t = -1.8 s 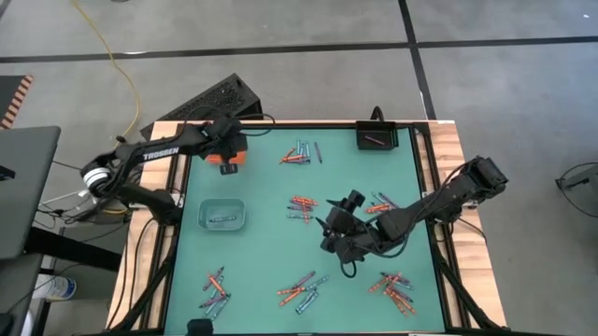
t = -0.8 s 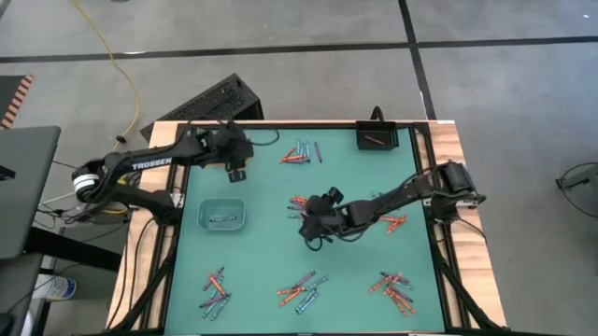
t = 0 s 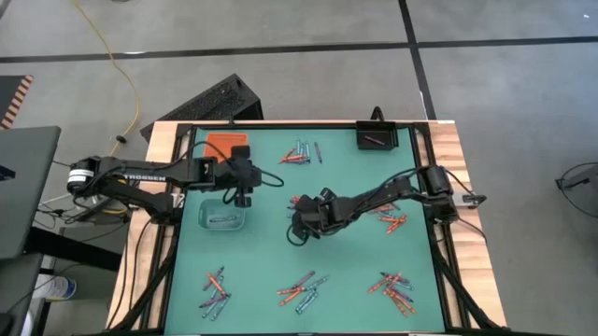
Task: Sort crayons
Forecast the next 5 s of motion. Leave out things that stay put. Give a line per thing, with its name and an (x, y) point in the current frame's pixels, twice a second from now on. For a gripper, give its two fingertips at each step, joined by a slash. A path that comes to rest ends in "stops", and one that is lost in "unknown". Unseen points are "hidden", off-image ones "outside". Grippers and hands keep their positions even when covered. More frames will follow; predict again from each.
orange crayon: hidden hidden hidden (288, 206) (284, 211) (277, 213) (273, 212) (271, 214) (274, 214) (260, 176) hidden
robot's left gripper: (260, 169)/(260, 178) (260, 169)/(261, 178) (264, 173)/(264, 182) (273, 182)/(272, 192) (262, 180)/(260, 191) (264, 194)/(261, 205) (274, 206)/(270, 218) (275, 214)/(273, 218) (276, 217)/(276, 218) (274, 177)/(274, 178) (248, 136)/(248, 136)
robot's right gripper: (302, 214)/(308, 207) (305, 211)/(306, 211) (302, 213)/(302, 213) (294, 210)/(294, 210) (288, 210)/(288, 210) (281, 217)/(281, 217) (279, 215)/(279, 214) (279, 215)/(279, 215) (282, 214)/(283, 209) (304, 207)/(311, 191) (323, 217)/(329, 205)

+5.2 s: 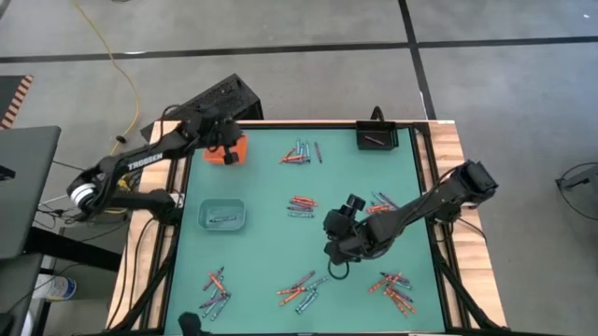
robot's left gripper: (243, 133)/(243, 134) (232, 139)/(233, 141) (231, 139)/(233, 145) (245, 138)/(247, 146) (265, 169)/(264, 178) (270, 205)/(268, 214) (278, 245)/(274, 254) (282, 273)/(279, 282) (286, 284)/(284, 294) stops
robot's right gripper: (326, 223)/(332, 210) (328, 229)/(334, 217) (331, 230)/(337, 217) (337, 247)/(340, 233) (317, 275)/(314, 261) (308, 286)/(304, 274) (306, 295)/(302, 284) (309, 295)/(306, 284) stops

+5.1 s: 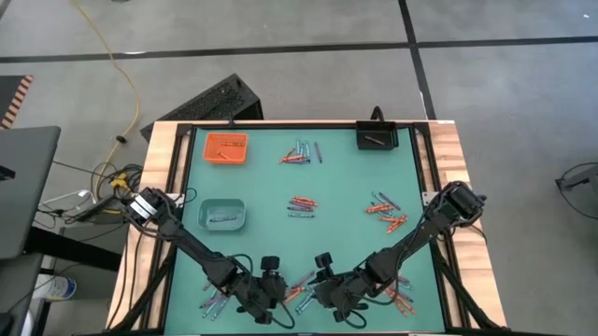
orange crayon: (290, 290) (291, 289) (288, 280) (282, 259) (274, 236) (266, 212) (272, 210) (275, 209) (275, 207) hidden (229, 150)
orange crayon: (291, 297) (297, 301) (292, 307) stops
robot's left gripper: (288, 288)/(287, 298) (290, 287)/(289, 292) (287, 282)/(287, 282) (256, 227)/(256, 227) (243, 179)/(243, 179) (262, 198)/(261, 204) (266, 205)/(265, 211) (266, 209)/(266, 209) (254, 188)/(254, 188) (223, 150)/(223, 150) (215, 141)/(215, 141)

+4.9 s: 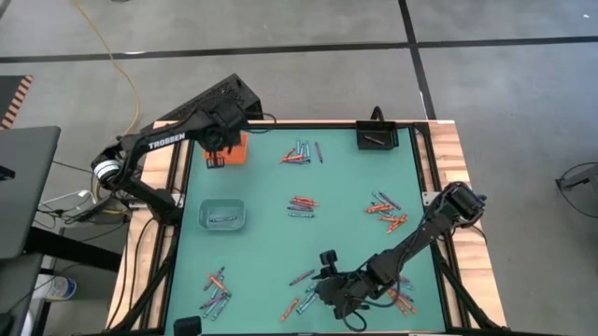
robot's left gripper: (215, 142)/(215, 142) (214, 136)/(215, 144) (221, 138)/(222, 147) (239, 153)/(240, 163) (257, 183)/(256, 194) (262, 193)/(260, 204) (265, 197)/(263, 209) (265, 206)/(262, 218) (270, 216)/(266, 227) (274, 221)/(271, 232) (275, 221)/(271, 232)
robot's right gripper: (314, 290)/(312, 279) (314, 289)/(312, 279) (314, 285)/(312, 275) (310, 277)/(307, 267) (313, 276)/(310, 266) (312, 272)/(311, 270) (309, 264)/(309, 264) (324, 234)/(324, 234) (332, 194)/(332, 194) (367, 149)/(367, 149) (380, 127)/(380, 127)

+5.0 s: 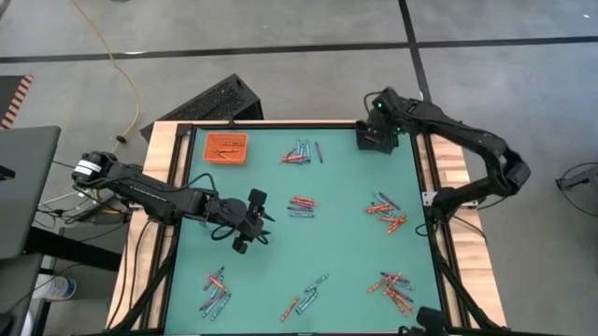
robot's left gripper: (275, 221)/(271, 232) (275, 221)/(271, 232) (275, 221)/(271, 232) (277, 220)/(273, 231) (294, 217)/(291, 228) (299, 211)/(297, 219) (298, 216)/(296, 221) (296, 217)/(295, 220) (294, 220)/(294, 220) (292, 226)/(292, 226) (273, 219)/(273, 219)
robot's right gripper: (380, 127)/(380, 127) (383, 133)/(383, 133) (384, 133)/(384, 133) (384, 134)/(388, 126) (369, 135)/(374, 127) (357, 154)/(361, 145) (355, 159)/(359, 149) (355, 159)/(359, 149) (351, 158)/(355, 149) (334, 163)/(338, 153) (328, 182)/(331, 172)

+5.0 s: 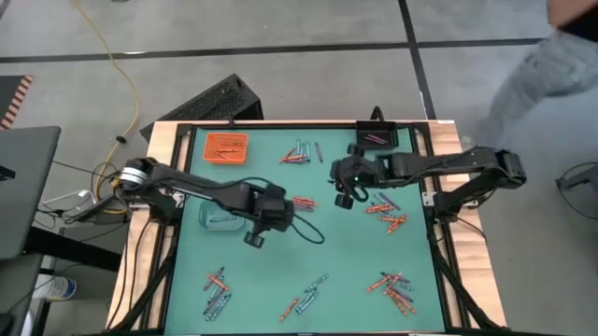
robot's left gripper: (273, 219)/(273, 219) (235, 211)/(235, 211) (219, 216)/(219, 216) (219, 216)/(219, 216) (220, 213)/(220, 217) (227, 212)/(227, 220) (256, 231)/(254, 239) (264, 236)/(262, 244) (269, 242)/(266, 250) stops
robot's right gripper: (328, 182)/(331, 172) (336, 189)/(338, 179) (340, 205)/(343, 195) (345, 212)/(347, 201) (344, 209)/(347, 198) (336, 210)/(339, 199) (319, 223)/(319, 212) (302, 218)/(302, 208) (297, 219)/(297, 209) (299, 219)/(298, 210) (299, 222)/(299, 220)

